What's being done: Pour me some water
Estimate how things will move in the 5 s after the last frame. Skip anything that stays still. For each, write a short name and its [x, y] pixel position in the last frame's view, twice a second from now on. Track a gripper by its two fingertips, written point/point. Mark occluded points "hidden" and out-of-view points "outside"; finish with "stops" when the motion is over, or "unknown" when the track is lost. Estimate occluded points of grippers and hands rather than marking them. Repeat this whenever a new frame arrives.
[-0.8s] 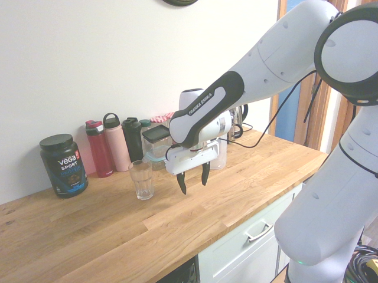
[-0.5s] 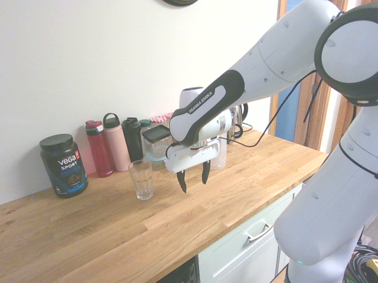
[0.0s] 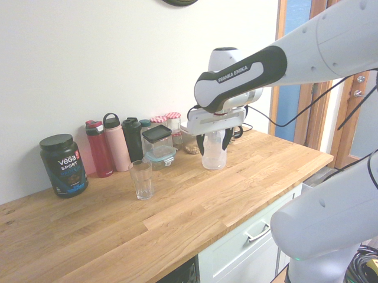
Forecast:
clear pitcher with blue lid: [213, 143] [213, 143] [213, 143] [213, 143] [213, 143] [213, 143] [214, 142] [218, 138] [217, 135] [199, 138] [180, 145]
robot gripper: [203, 156]/[224, 150] [222, 148]/[243, 144] [219, 146]/[238, 141] [214, 143]/[232, 139] [212, 143]/[228, 139] [216, 143]/[227, 140] [220, 141]/[228, 139] [226, 136]/[232, 134] [229, 130]/[232, 128] [213, 129]/[214, 127] [191, 133]/[192, 131]

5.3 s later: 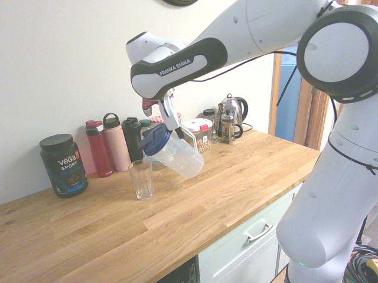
clear pitcher with blue lid: [172, 151] [173, 152] [174, 152] [171, 150] [174, 135] [209, 129] [225, 138] [223, 136] [223, 140] [223, 143] [223, 145]
robot gripper: [181, 139]/[182, 136] [180, 139]/[181, 137] [178, 138]/[179, 137] [173, 137]/[174, 135] [181, 122]/[182, 120] [220, 119]/[222, 118] [237, 131]/[240, 129] [232, 133]/[236, 131] [231, 138]/[236, 136] [229, 143]/[236, 141] [230, 147]/[239, 145]

